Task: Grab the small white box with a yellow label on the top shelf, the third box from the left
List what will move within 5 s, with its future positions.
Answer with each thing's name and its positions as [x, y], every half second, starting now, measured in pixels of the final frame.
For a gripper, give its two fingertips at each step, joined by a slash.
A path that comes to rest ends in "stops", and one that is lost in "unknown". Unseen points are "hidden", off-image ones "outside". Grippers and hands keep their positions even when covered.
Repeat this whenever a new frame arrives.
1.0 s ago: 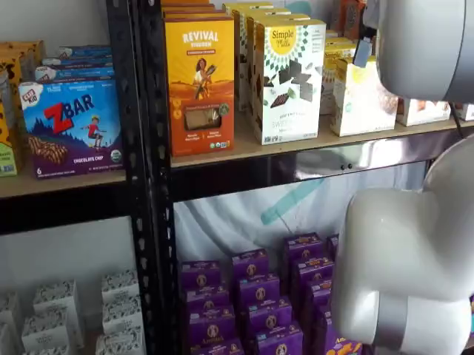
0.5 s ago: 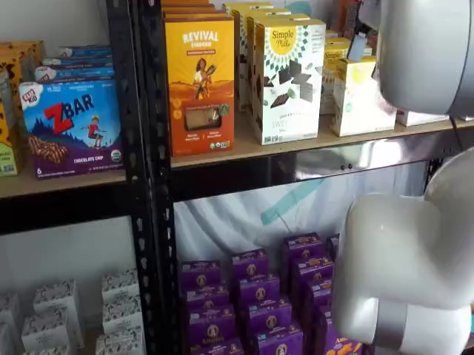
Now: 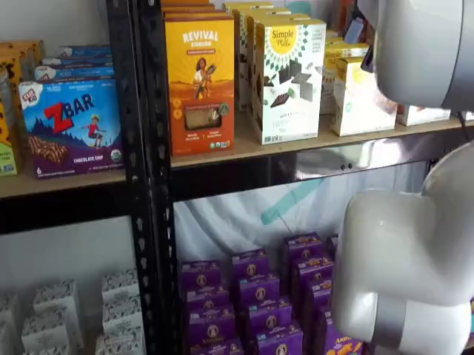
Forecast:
robot gripper: [350, 42]/[367, 70] [349, 50]/[367, 77] [348, 55]/[367, 81] [348, 59]/[367, 84] [349, 62]/[369, 88] [350, 63]/[370, 88] [351, 65]/[369, 90] [353, 71]/[367, 91] [356, 77]/[365, 93] [358, 82]/[364, 94] [360, 82]/[366, 94]

